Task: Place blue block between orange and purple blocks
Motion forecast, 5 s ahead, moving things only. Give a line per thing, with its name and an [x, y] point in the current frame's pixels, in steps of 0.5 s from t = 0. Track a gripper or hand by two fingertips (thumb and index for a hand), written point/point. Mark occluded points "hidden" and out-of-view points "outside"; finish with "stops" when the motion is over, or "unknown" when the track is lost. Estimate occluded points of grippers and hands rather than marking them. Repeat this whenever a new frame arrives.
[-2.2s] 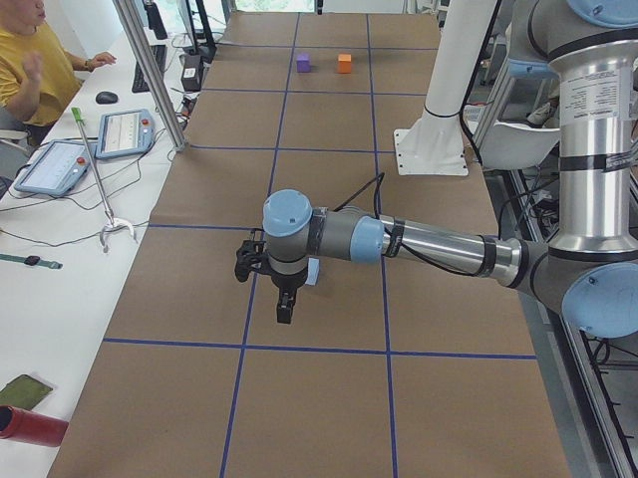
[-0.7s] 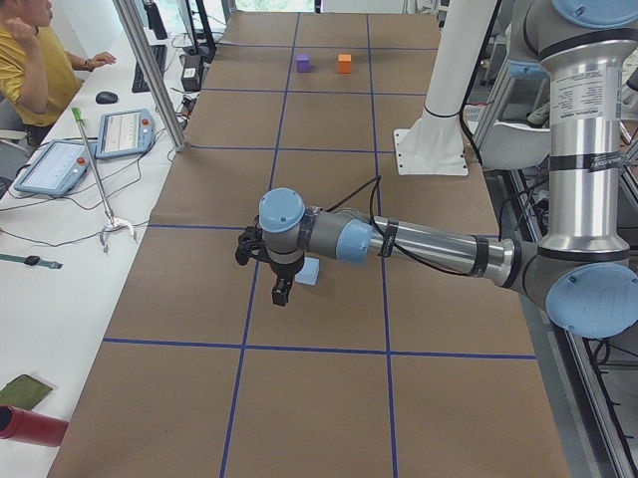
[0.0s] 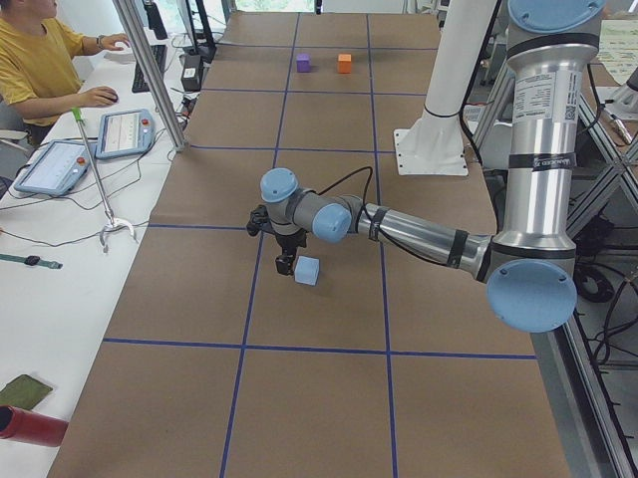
light blue block: [307, 271] [307, 271] [307, 271] [307, 271] [308, 264] [312, 219] [316, 174] [318, 138] [317, 126] [319, 128] [318, 131]
hand on the right: [123, 49]/[130, 44] [126, 50]/[134, 46] [130, 52]/[138, 48] stops
robot's left gripper: [290, 273]/[303, 248] [294, 274]/[305, 251] [298, 276]/[308, 253] [302, 281]/[310, 258] [307, 274]/[311, 258] [301, 235]/[302, 221] [309, 177]/[308, 166] [320, 139]/[318, 130] [319, 129]/[318, 121] [320, 132]/[320, 124] [317, 128]/[318, 113]
robot's right gripper: [321, 15]/[321, 8] [321, 17]/[321, 10] [321, 18]/[321, 11] [321, 18]/[321, 11] [321, 19]/[321, 12] [321, 20]/[321, 13] [322, 22]/[321, 16] [322, 25]/[320, 18] [322, 26]/[321, 20] stops

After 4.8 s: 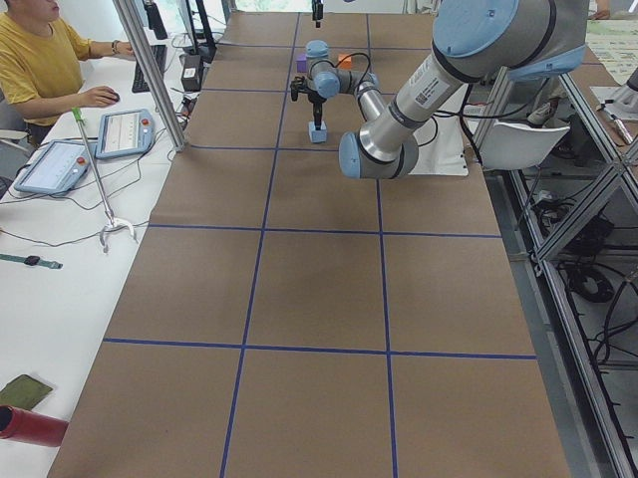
light blue block: [318, 131] hidden hidden hidden hidden hidden hidden hidden hidden hidden [312, 57]
hand on the right: [132, 54]/[141, 51] [132, 54]/[141, 51] [132, 55]/[141, 51] [133, 55]/[142, 51] [133, 55]/[142, 51] [133, 55]/[142, 51] [134, 57]/[144, 53] [140, 58]/[151, 56] [148, 58]/[160, 54] stops
robot's left gripper: [319, 130]/[319, 117] [314, 129]/[314, 114] [311, 155]/[312, 137] [305, 183]/[308, 163] [307, 192]/[309, 172] [307, 193]/[309, 173] [307, 193]/[309, 172] [308, 194]/[310, 174] [308, 194]/[310, 174] [309, 197]/[311, 176] [310, 200]/[311, 180]
robot's right gripper: [320, 28]/[317, 22] [314, 32]/[312, 26] [300, 58]/[301, 51] [304, 99]/[305, 89] [308, 120]/[308, 109] [311, 126]/[309, 114] [317, 130]/[312, 118] [319, 133]/[314, 121] [316, 130]/[313, 123] [309, 93]/[308, 88] [310, 62]/[311, 57]

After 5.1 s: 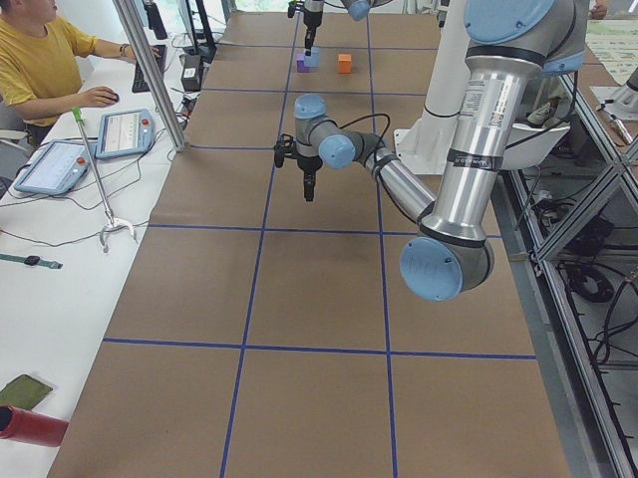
hand on the right: [148, 58]/[159, 55] [148, 58]/[159, 54] [139, 58]/[150, 55] [134, 58]/[144, 57] stops
robot's right gripper: [310, 57]/[312, 52] [316, 49]/[318, 43] [319, 52]/[321, 46] [320, 58]/[322, 52] [321, 60]/[322, 55] [321, 60]/[323, 55] [320, 62]/[321, 57] [320, 63]/[321, 57] [321, 63]/[322, 57] [322, 64]/[323, 56] [323, 58]/[324, 50]

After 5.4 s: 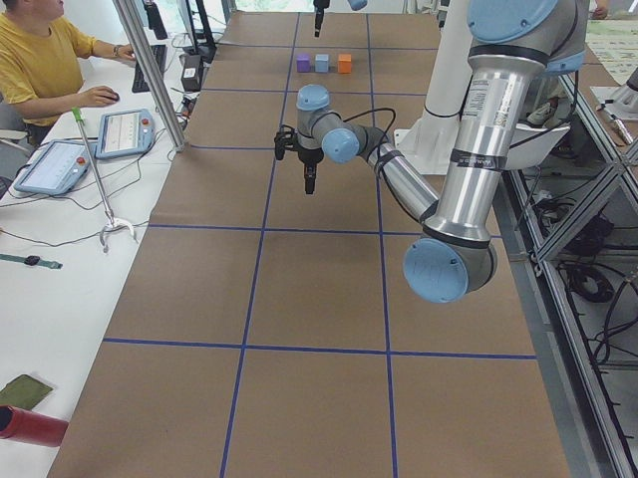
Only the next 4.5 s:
hand on the left: [109, 91]/[120, 95] [108, 91]/[119, 95] [107, 91]/[118, 95] [107, 91]/[118, 95] [107, 91]/[118, 95] [107, 91]/[118, 95] [107, 91]/[118, 95] [103, 90]/[113, 92] [81, 77]/[87, 73] [32, 36]/[30, 30]
hand on the right: [133, 60]/[143, 59] [133, 59]/[143, 58] [133, 59]/[143, 58] [133, 59]/[143, 58] [133, 59]/[143, 58] [135, 59]/[145, 57] [142, 58]/[153, 54] [143, 58]/[155, 54] [136, 58]/[146, 56] [134, 58]/[144, 56]
robot's left gripper: [309, 194]/[310, 172] [292, 217]/[297, 193] [266, 281]/[276, 251] [262, 314]/[271, 281] stops
robot's right gripper: [319, 38]/[321, 31] [314, 16]/[315, 9] [311, 6]/outside [314, 7]/outside stops

